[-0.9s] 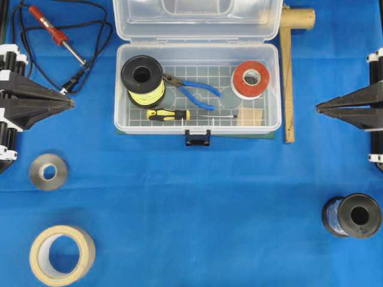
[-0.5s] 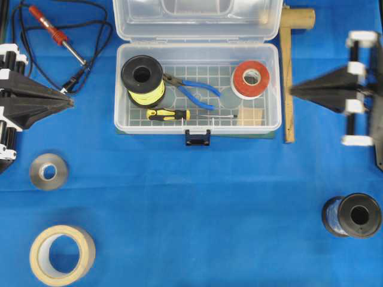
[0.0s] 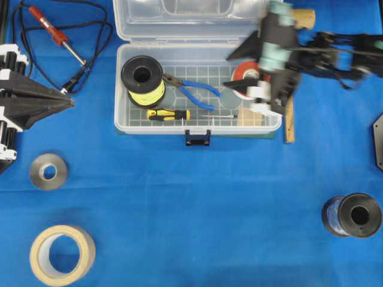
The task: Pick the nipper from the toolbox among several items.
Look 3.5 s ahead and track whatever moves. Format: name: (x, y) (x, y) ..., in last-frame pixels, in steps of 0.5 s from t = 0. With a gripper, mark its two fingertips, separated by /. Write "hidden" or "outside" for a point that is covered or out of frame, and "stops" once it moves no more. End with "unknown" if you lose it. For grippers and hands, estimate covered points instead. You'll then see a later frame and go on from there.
blue-handled nipper: (191, 91) (191, 91) (191, 87) (192, 92) (196, 150) (197, 191) (194, 202) (193, 202)
robot's right gripper: (221, 87)/(228, 54) (195, 98)/(201, 72) (197, 91)/(198, 83) (201, 74)/(203, 65) (216, 122)/(216, 112) (208, 197)/(207, 187) (204, 201)/(204, 192) (209, 207)/(208, 171)

